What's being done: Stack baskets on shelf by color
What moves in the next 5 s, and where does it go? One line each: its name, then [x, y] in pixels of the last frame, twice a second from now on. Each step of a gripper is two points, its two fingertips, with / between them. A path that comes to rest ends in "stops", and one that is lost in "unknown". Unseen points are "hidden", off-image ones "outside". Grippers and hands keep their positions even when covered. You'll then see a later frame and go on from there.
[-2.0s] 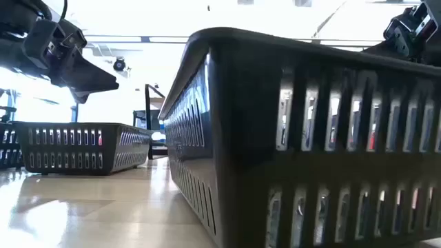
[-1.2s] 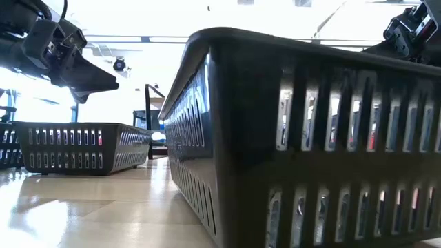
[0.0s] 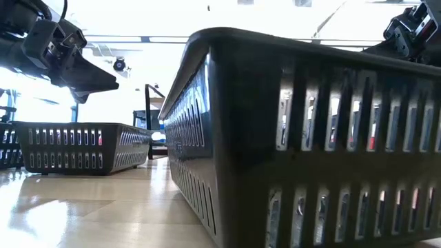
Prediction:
robot's right gripper: [349, 62]/[346, 70] [349, 62]/[346, 70] [349, 62]/[345, 70] [343, 48]/[342, 56] [356, 52]/[359, 57] [379, 65]/[381, 69] [333, 44]/[335, 54] [270, 10]/[271, 24] outside/[245, 5] [223, 23]/[226, 34] [214, 80]/[221, 92]

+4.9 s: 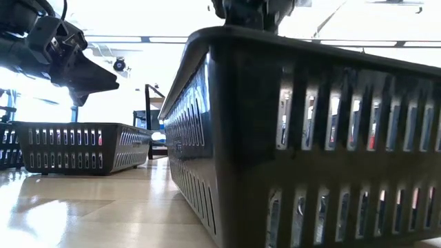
yellow slotted basket: hidden hidden hidden hidden [231, 52] [234, 37] hidden hidden hidden hidden hidden
robot's right gripper: [214, 68]/[221, 81] [211, 115]/[219, 125] [214, 141]/[222, 147] [222, 136]/[223, 136] [241, 78]/[241, 78] [243, 19]/[243, 19] [243, 39]/[243, 39] [241, 70]/[241, 70] [241, 83]/[241, 83] stops

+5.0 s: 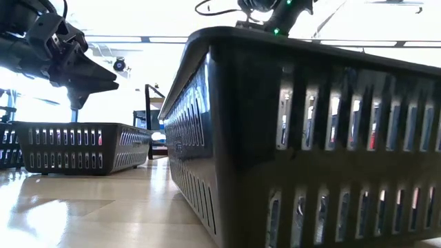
black slotted basket: [84, 147] [84, 147] [84, 147] [84, 147] [84, 147] [84, 147] [84, 147] [84, 147] [93, 137] [124, 87] [161, 42]
robot's left gripper: [118, 86]/[116, 79] [118, 86]/[116, 79] [123, 55]/[121, 46] [122, 11]/[117, 2] [124, 17]/[119, 6] [85, 51]/[73, 38] [72, 101]/[58, 93] [70, 133]/[56, 130] [67, 135]/[66, 135] [106, 66]/[106, 66] [155, 24]/[155, 24]
robot's right gripper: [241, 82]/[241, 81] [233, 77]/[234, 77] [237, 50]/[239, 50] [237, 38]/[240, 39] [236, 27]/[239, 28] [247, 21]/[249, 23] stops

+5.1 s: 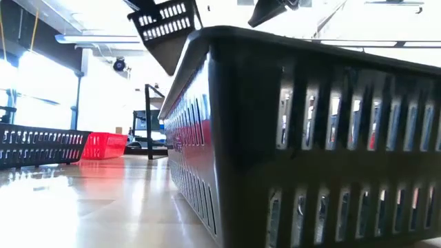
black slotted basket: [169, 33] [178, 47] [185, 77] [184, 81] [184, 85] stops
robot's left gripper: [161, 21]/[161, 21] [170, 41]/[170, 41] [177, 70]/[177, 70] [178, 82]/[178, 82] [179, 84]/[178, 85] [179, 84]/[177, 85] [181, 64]/[179, 66] [187, 38]/[187, 38] [188, 33]/[188, 34] stops
robot's right gripper: [249, 24]/[252, 25] [250, 24]/[252, 25] [250, 24]/[253, 26] [250, 26]/[253, 27] [250, 27]/[253, 28] [250, 27]/[253, 28] [264, 37]/[267, 38] [307, 53]/[310, 53] [337, 81]/[339, 82] [355, 111]/[356, 111] [364, 132]/[364, 131]

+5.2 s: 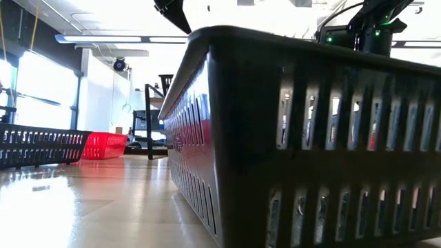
red slotted basket: [358, 140] [358, 140] [356, 134] hidden hidden hidden hidden hidden hidden [292, 101] [292, 101]
robot's left gripper: [188, 33]/[189, 33] [188, 33]/[189, 33] [188, 33]/[189, 33] [188, 33]/[189, 33] [187, 34]/[189, 33] [172, 43]/[176, 41] [162, 47]/[166, 45] [163, 46]/[167, 44] [165, 44]/[168, 41] [166, 43]/[169, 39] [144, 40]/[145, 36]
robot's right gripper: [363, 132]/[364, 131] [370, 145]/[370, 143] [367, 131]/[367, 131] [353, 88]/[353, 88] [323, 53]/[323, 53] [298, 55]/[298, 55] [285, 67]/[285, 67] [287, 73]/[287, 73] [289, 78]/[289, 78] [287, 78]/[286, 78] [290, 67]/[290, 66]

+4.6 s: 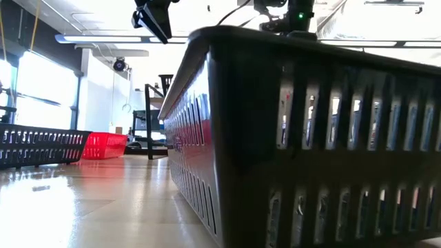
robot's left gripper: [165, 43]/[168, 39] [138, 36]/[138, 31] outside outside outside outside outside outside outside outside outside
robot's right gripper: [287, 78]/[286, 77] [291, 62]/[291, 62] [294, 49]/[295, 49] [293, 36]/[294, 38] [296, 26]/[297, 28] [297, 17]/[298, 20] [297, 16]/[298, 19] [297, 16]/[298, 19] [297, 16]/[298, 19] [297, 18]/[298, 21] [292, 26]/[294, 28]

